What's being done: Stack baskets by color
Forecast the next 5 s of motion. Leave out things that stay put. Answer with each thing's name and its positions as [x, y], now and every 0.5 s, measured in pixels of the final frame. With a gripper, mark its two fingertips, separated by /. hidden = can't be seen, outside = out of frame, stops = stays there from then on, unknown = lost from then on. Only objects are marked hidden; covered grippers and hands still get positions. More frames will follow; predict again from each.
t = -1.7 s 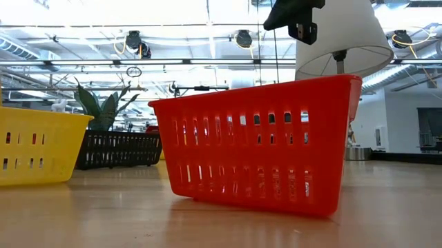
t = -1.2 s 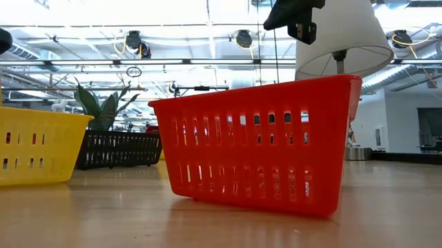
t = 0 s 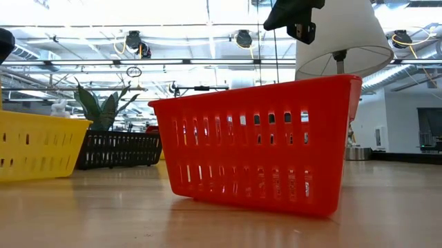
yellow plastic basket: [32, 147] [22, 132] [33, 92] [81, 42] [135, 32] [153, 47] [170, 63] [176, 82] [179, 110] [181, 116] [181, 126]
robot's left gripper: outside outside outside outside outside [157, 37]/[157, 37] [176, 50]/[176, 50] [176, 70]/[176, 70] [181, 100]/[181, 100] [182, 101]/[182, 101] [184, 108]/[184, 108]
robot's right gripper: [266, 27]/[266, 27] [266, 27]/[266, 27] [266, 31]/[266, 31] [273, 22]/[273, 22] [285, 8]/[285, 8] [280, 0]/[280, 0] outside outside [286, 2]/[286, 2] [286, 6]/[286, 6] [286, 6]/[286, 7]

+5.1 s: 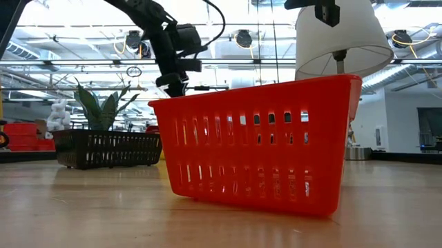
yellow plastic basket: [181, 129] [178, 134] [178, 134] [178, 134] [178, 132] [177, 131] [177, 131] [177, 132] [177, 132] [177, 134] [176, 139]
robot's left gripper: [185, 110]/[185, 110] [181, 113]/[180, 114] [180, 113]/[179, 115] [181, 113]/[180, 115] [183, 113]/[182, 114] [176, 114]/[172, 117] [179, 105]/[177, 106] [174, 117]/[174, 117] [175, 120]/[175, 120] [183, 109]/[183, 109] [180, 120]/[180, 120]

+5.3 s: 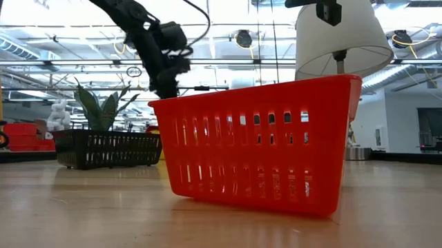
black plastic basket: [108, 149] [108, 149] [108, 149] [108, 149] [104, 149] [110, 139] [124, 122] [169, 103] [227, 84] [238, 81] [248, 78]
robot's left gripper: [178, 110]/[178, 110] [161, 72]/[161, 72] [105, 54]/[104, 53] [75, 100]/[58, 97] [63, 150]/[29, 155] [67, 143]/[57, 144] [118, 105]/[116, 105] [174, 86]/[174, 86] [236, 69]/[236, 69] [259, 59]/[260, 59] [260, 59]/[260, 58]
robot's right gripper: [287, 5]/[287, 5] [288, 2]/[288, 2] outside outside outside outside outside outside/[241, 1] [258, 16]/[255, 23] [269, 40]/[266, 46] [266, 42]/[262, 47]

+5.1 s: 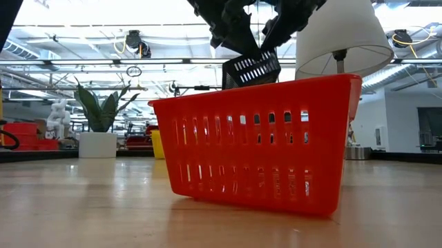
black plastic basket: [250, 77] [246, 76] [244, 71] [247, 71] [250, 67] [256, 45] [262, 20] [264, 21] [266, 34] [259, 57] [254, 84]
robot's left gripper: [260, 59]/[260, 58] [261, 57]/[262, 57] [265, 53]/[266, 52] [251, 46]/[259, 39] [171, 63]/[176, 59] [145, 86]/[149, 82] [146, 95]/[150, 88] [157, 82]/[161, 74] [158, 83]/[163, 74] stops
robot's right gripper: [266, 46]/[262, 51] [267, 56]/[264, 59] [267, 58]/[267, 58] [268, 59]/[268, 59] [272, 58]/[272, 58] [279, 27]/[279, 27] outside [283, 10]/[283, 10] [282, 24]/[282, 24] [276, 44]/[276, 44] [270, 79]/[270, 79]

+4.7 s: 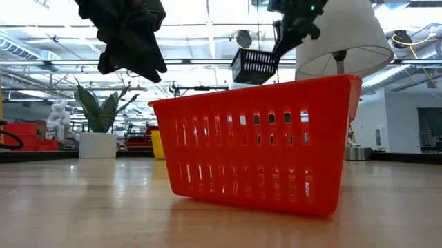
black plastic basket: [255, 67] [253, 95] hidden hidden hidden hidden hidden hidden hidden hidden hidden
robot's left gripper: [160, 82]/[165, 74] [160, 82]/[165, 74] [164, 85]/[169, 78] [165, 85]/[170, 78] [166, 85]/[171, 78] [165, 85]/[170, 78] [164, 84]/[169, 77] [169, 68]/[172, 57] [172, 3]/outside outside outside
robot's right gripper: [272, 58]/[272, 58] [272, 88]/[272, 88] [277, 106]/[277, 106] [279, 119]/[279, 119] [276, 125]/[276, 125] [276, 130]/[276, 128] [278, 119]/[277, 116] [282, 62]/[284, 67] [289, 25]/[291, 36] [288, 24]/[289, 34] [303, 18]/[302, 27]

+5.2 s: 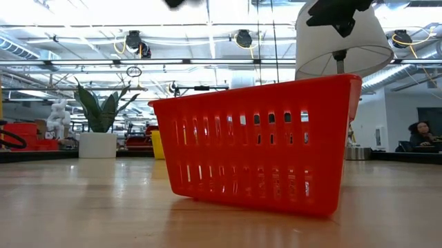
red plastic basket: [258, 146] [258, 146] [258, 145] [263, 145] [251, 110] [238, 76] [226, 41] [218, 32] [219, 33] [222, 50] [221, 77]
robot's left gripper: [198, 3]/outside [242, 85]/[213, 49] [237, 130]/[214, 116] [244, 129]/[242, 128] [267, 93]/[267, 93] [242, 46]/[242, 45] [223, 18]/[223, 18] [217, 0]/[217, 0] [215, 18]/[215, 18] [225, 44]/[225, 44] [221, 81]/[221, 81]
robot's right gripper: [309, 14]/[307, 23] [311, 10]/[309, 18] [312, 12]/[309, 19] [315, 14]/[312, 20] [315, 13]/[311, 20] [312, 18]/[309, 24] [306, 21]/[305, 26] [302, 27]/[303, 32] stops

